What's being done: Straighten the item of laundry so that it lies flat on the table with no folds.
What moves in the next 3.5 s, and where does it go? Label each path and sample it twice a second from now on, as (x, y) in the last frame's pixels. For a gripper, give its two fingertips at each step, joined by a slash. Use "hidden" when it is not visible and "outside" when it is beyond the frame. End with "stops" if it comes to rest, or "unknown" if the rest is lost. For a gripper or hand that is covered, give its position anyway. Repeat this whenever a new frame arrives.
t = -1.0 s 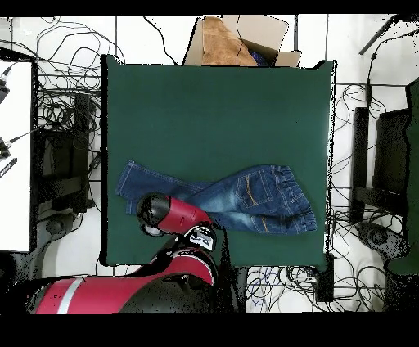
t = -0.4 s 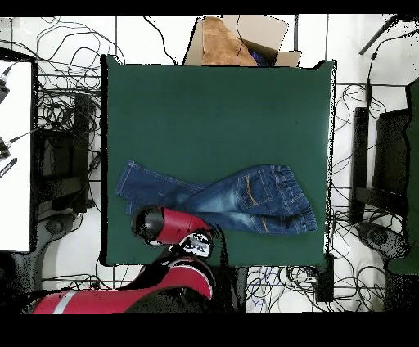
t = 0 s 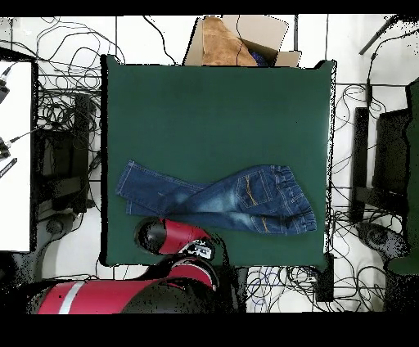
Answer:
gripper: (169, 229)/(179, 232) (169, 229)/(179, 232) (169, 230)/(179, 233) (164, 239)/(174, 242) (159, 245)/(170, 248) (170, 213)/(181, 217) (169, 210)/(180, 214) (170, 209)/(181, 213)

